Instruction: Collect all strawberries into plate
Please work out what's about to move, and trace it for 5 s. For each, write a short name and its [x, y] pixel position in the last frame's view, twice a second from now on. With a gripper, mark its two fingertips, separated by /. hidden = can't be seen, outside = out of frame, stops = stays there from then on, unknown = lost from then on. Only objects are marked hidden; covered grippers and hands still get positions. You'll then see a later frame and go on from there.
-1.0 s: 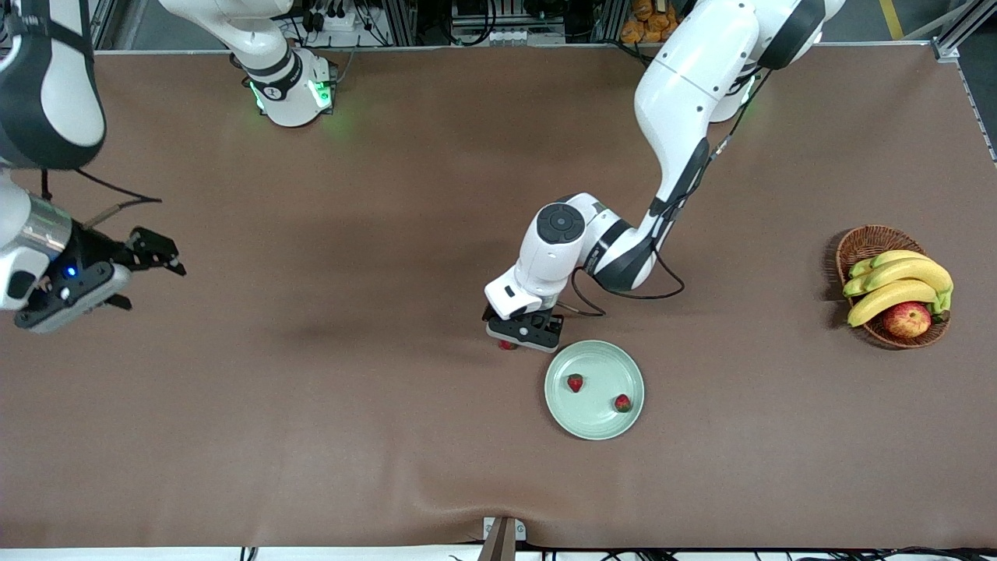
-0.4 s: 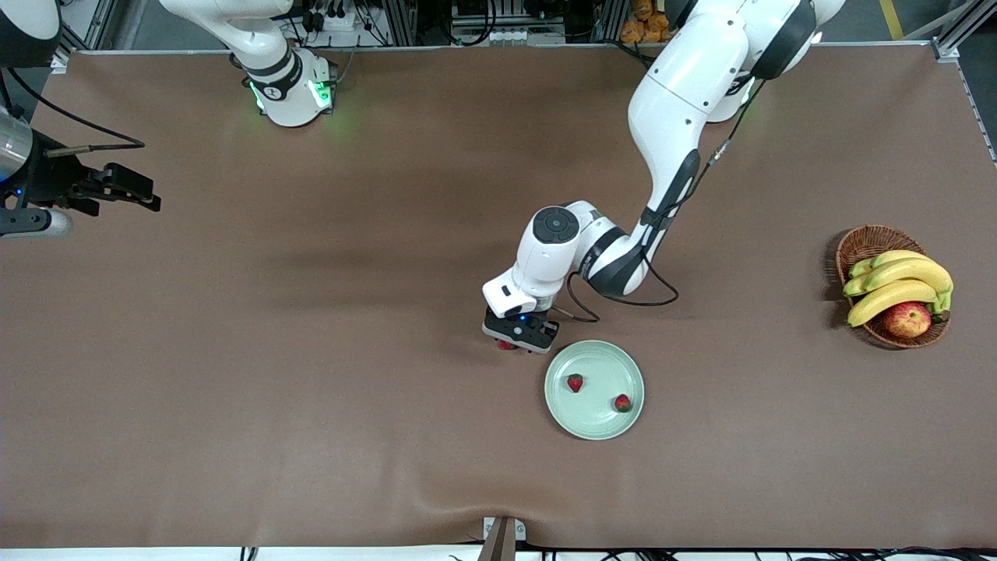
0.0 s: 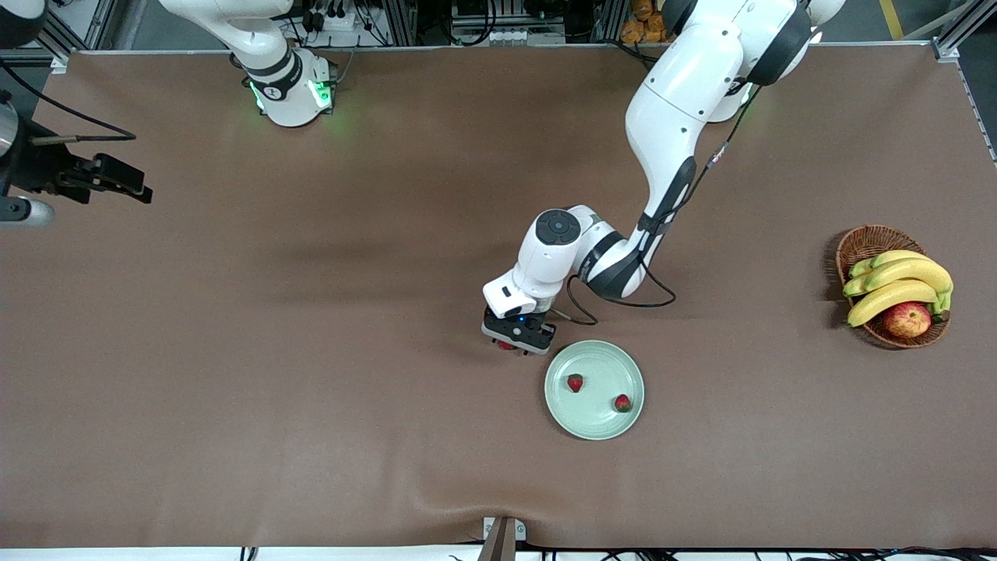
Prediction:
red strawberry: [508, 343] [508, 343] [506, 343] [506, 346] [516, 355] [565, 374] [581, 380] [588, 383] stops
robot's left gripper: [497, 339]/[525, 350] [497, 341]/[521, 350] [496, 340]/[518, 348] [501, 344]/[514, 349] [510, 355]/[524, 360] [546, 362]/[560, 365] [592, 383]/[606, 388] [594, 383]/[625, 392] [598, 384]/[641, 395] [626, 393]/[671, 401] [684, 401]/[731, 404]
robot's right gripper: [92, 198]/[149, 198] [43, 175]/[104, 178] [16, 170]/[79, 174] [19, 171]/[83, 174] [18, 171]/[85, 175] [24, 172]/[91, 175] stops

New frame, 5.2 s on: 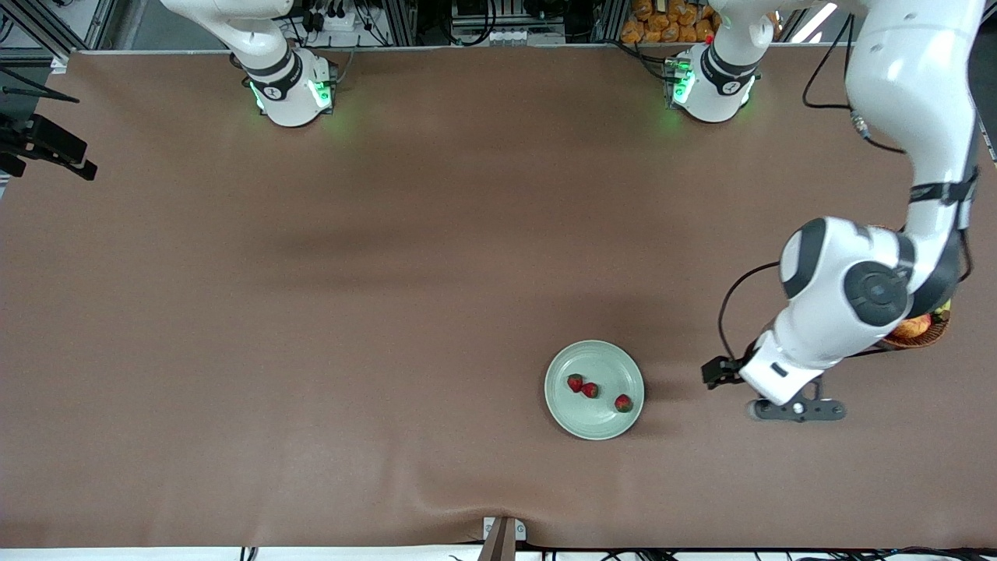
robot's left gripper: [712, 385]/[762, 385] [750, 305]/[810, 302] [777, 231]/[844, 224] [808, 206]/[875, 195] [856, 231]/[924, 222] [852, 227]/[920, 219] [867, 225]/[936, 219] [859, 224]/[927, 219] [843, 213]/[908, 211] stops

